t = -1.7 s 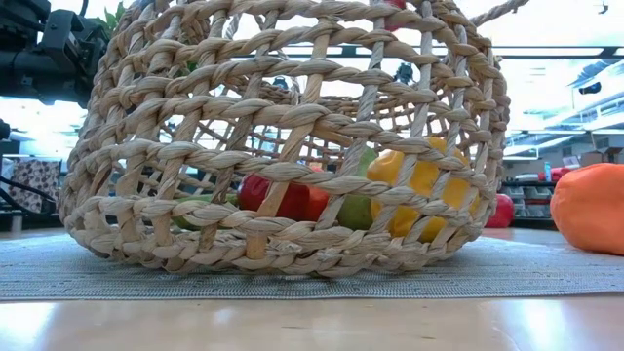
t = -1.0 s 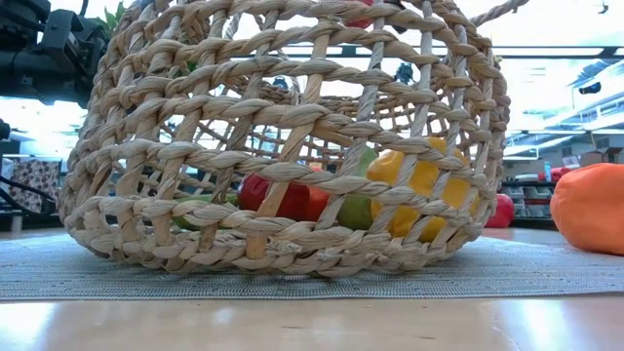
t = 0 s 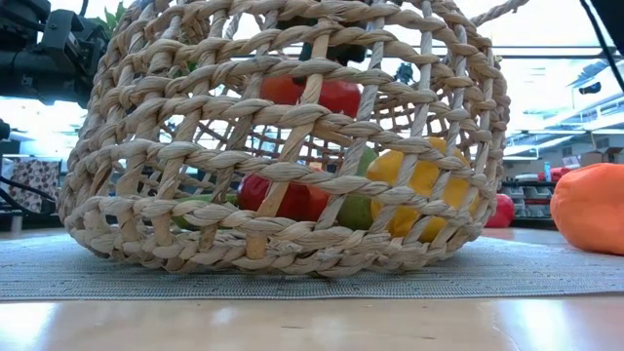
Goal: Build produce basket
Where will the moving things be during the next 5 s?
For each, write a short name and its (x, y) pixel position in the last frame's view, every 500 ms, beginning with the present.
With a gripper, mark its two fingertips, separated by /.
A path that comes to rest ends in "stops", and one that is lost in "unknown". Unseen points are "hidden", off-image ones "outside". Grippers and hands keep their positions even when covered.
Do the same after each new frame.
woven basket: (285, 133) (285, 124) (286, 115) (281, 112) (279, 129) (278, 142) stops
red-orange mango: (310, 96) (292, 126) (273, 156) (297, 152) (297, 174) (297, 191) stops
yellow bell pepper: (422, 189) (422, 183) (421, 177) (429, 154) (440, 172) (449, 187) stops
right black gripper: (304, 94)/(324, 90) (299, 108)/(322, 98) (294, 123)/(320, 107) (297, 80)/(327, 60) (315, 75)/(343, 63) (333, 71)/(360, 67) (358, 78)/(385, 80) (397, 88)/(427, 92) (423, 98)/(456, 101) (434, 119)/(472, 121) (434, 147)/(480, 149)

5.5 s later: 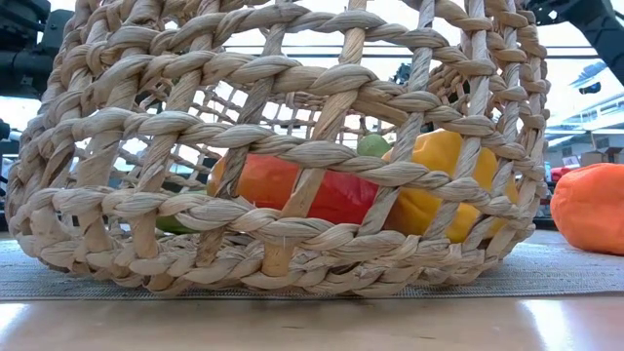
red-orange mango: (295, 190) (295, 190) (295, 190) (295, 190) (295, 190) (295, 190) (295, 190) (295, 190) (295, 191) (291, 194) (283, 202)
red pomegranate: hidden hidden hidden hidden hidden (384, 50) (353, 15) (328, 21) (321, 75) (333, 147) (322, 174)
right black gripper: (434, 175)/(487, 175) (444, 213)/(507, 213) (430, 189)/(485, 189) (417, 166)/(463, 166) (396, 121)/(441, 119) (372, 71)/(420, 68) (325, 14)/(387, 13) (292, 19)/(368, 19) (273, 39)/(369, 41) (275, 54)/(365, 62) outside

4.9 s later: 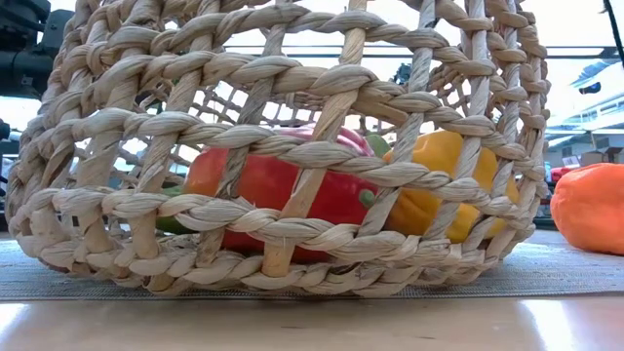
dark red apple: hidden hidden hidden hidden (560, 205) (557, 205) hidden hidden hidden (359, 2) hidden
right black gripper: outside (450, 51)/(517, 51) (563, 147)/(605, 138) (565, 188)/(621, 181) (543, 204)/(598, 200) (532, 210)/(583, 207) (475, 159)/(525, 158) outside outside outside outside

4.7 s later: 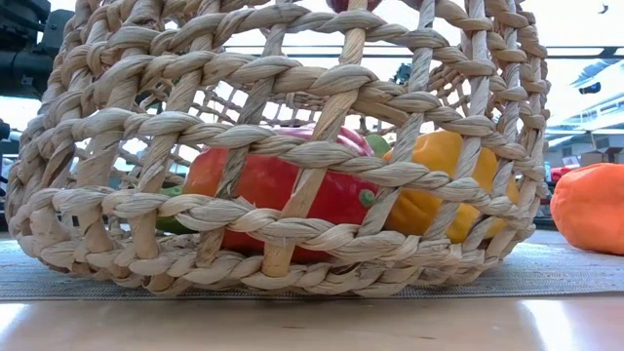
red-orange mango: (283, 202) (283, 202) (283, 202) (283, 202) (283, 202) (265, 197) (243, 191) (220, 185) stops
dark red apple: (353, 0) hidden (324, 0) (321, 27) (318, 55) hidden hidden hidden hidden hidden hidden
right black gripper: outside outside outside outside (285, 66)/(351, 76) outside outside outside outside outside (602, 134)/(622, 140)

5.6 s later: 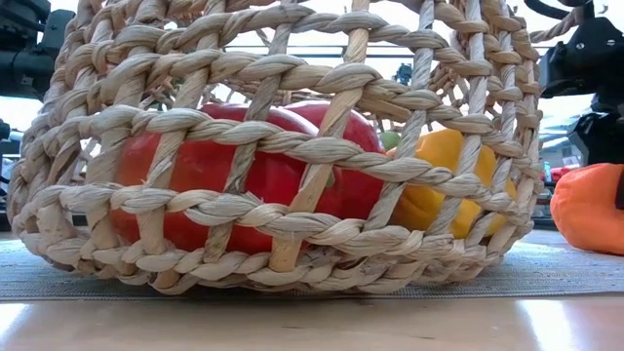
orange fruit: (599, 209) (595, 141) hidden hidden hidden hidden hidden (285, 26) (267, 103) hidden hidden
right black gripper: (590, 200)/(620, 210) (583, 127)/(614, 137) outside outside outside outside outside (275, 20)/(304, 25) (278, 81)/(301, 92) (304, 15)/(343, 23) outside

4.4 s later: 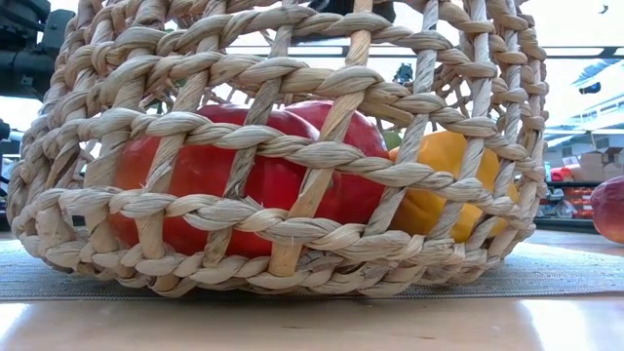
woven basket: (279, 142) (279, 142) (279, 142) (279, 142) (279, 142) (279, 142) (277, 142) (271, 142) (265, 142) stops
red-yellow peach: (617, 210) (617, 210) (617, 210) (617, 210) (617, 210) (617, 210) (611, 203) (595, 188) (580, 173) hidden hidden
yellow bell pepper: (451, 187) (451, 187) (451, 187) (451, 187) (451, 187) (451, 187) (448, 187) (440, 187) (432, 186) stops
right black gripper: (304, 15)/(343, 23) outside outside outside outside outside outside outside (542, 169)/(587, 156) (506, 106)/(542, 95) outside

